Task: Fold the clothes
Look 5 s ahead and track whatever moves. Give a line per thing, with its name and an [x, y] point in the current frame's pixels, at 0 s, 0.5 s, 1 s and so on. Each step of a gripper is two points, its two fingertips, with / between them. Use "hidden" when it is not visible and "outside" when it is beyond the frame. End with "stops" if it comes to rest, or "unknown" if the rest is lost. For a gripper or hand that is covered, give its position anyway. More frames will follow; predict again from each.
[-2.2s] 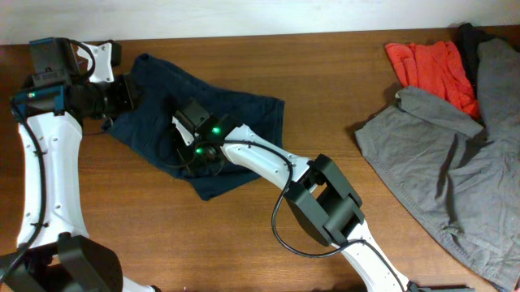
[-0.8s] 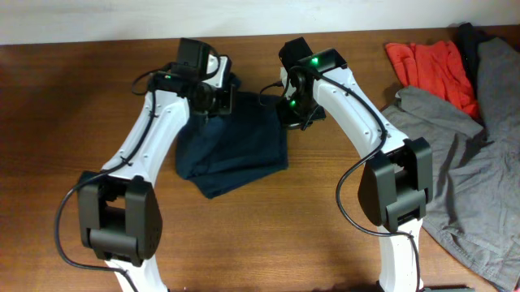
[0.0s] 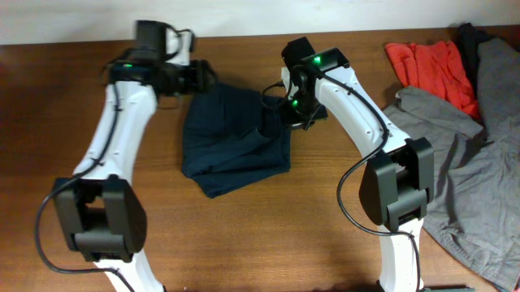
navy blue garment: [234, 139] [232, 138] [231, 138] [243, 133] [256, 128] [268, 123] [245, 121] [242, 124] [238, 131] [209, 139] [156, 134]
robot's left gripper: [192, 79]/[213, 75] [172, 91]/[194, 85] [172, 95]/[194, 90] [172, 99]/[194, 93] [172, 98]/[193, 92] [173, 102]/[195, 95] [173, 94]/[196, 89] [187, 79]/[212, 84] [194, 122]/[205, 124] [176, 145]/[184, 144] [128, 145]/[129, 145]
robot's right gripper: [290, 126]/[290, 126] [252, 126]/[258, 125] [250, 150]/[260, 147] [270, 171]/[270, 171] [280, 178]/[280, 178] [308, 129]/[311, 129] [277, 118]/[280, 117] [303, 84]/[310, 82] [312, 87]/[320, 84] [314, 91]/[321, 89] [315, 94]/[323, 92]

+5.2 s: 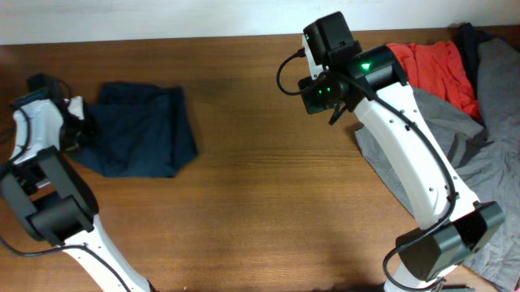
navy blue garment: [135, 132] [113, 129] [111, 129] [111, 129] [111, 129] [95, 131] [87, 131] stops
robot's left gripper: [93, 142]/[95, 142] [37, 138]/[74, 125] [84, 95]/[121, 86] [161, 86]/[188, 87] [176, 124]/[200, 124] [142, 143]/[164, 139] [139, 137]/[171, 131] [139, 123]/[178, 119] [134, 148]/[175, 142] [123, 151]/[170, 150] [125, 185]/[173, 185]
robot's right gripper: [315, 95]/[323, 92] [316, 97]/[323, 94] [338, 89]/[350, 89] [380, 99]/[400, 103] [380, 100]/[399, 103] [380, 101]/[399, 104] [378, 98]/[400, 101] [375, 111]/[395, 113] [377, 143]/[393, 144] [372, 171]/[420, 168] [376, 180]/[424, 180]

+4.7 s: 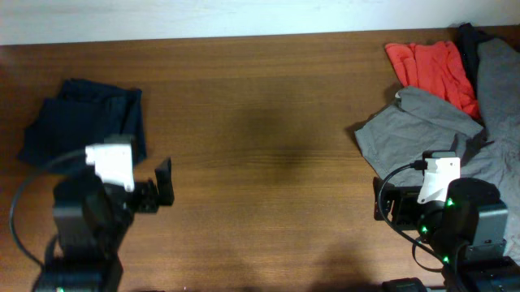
robot's left gripper: [119, 162]/[168, 163] [127, 192]/[174, 193] [128, 195]/[175, 195] [128, 195]/[175, 195] [128, 195]/[175, 195] [128, 195]/[175, 195] [128, 195]/[175, 195] [136, 191]/[179, 191] [120, 188]/[165, 183] [123, 188]/[168, 184] [125, 188]/[170, 185]
robot's right gripper: [375, 180]/[422, 179] [375, 180]/[423, 179] [381, 186]/[430, 184] [372, 184]/[420, 177] [358, 180]/[401, 172] stops

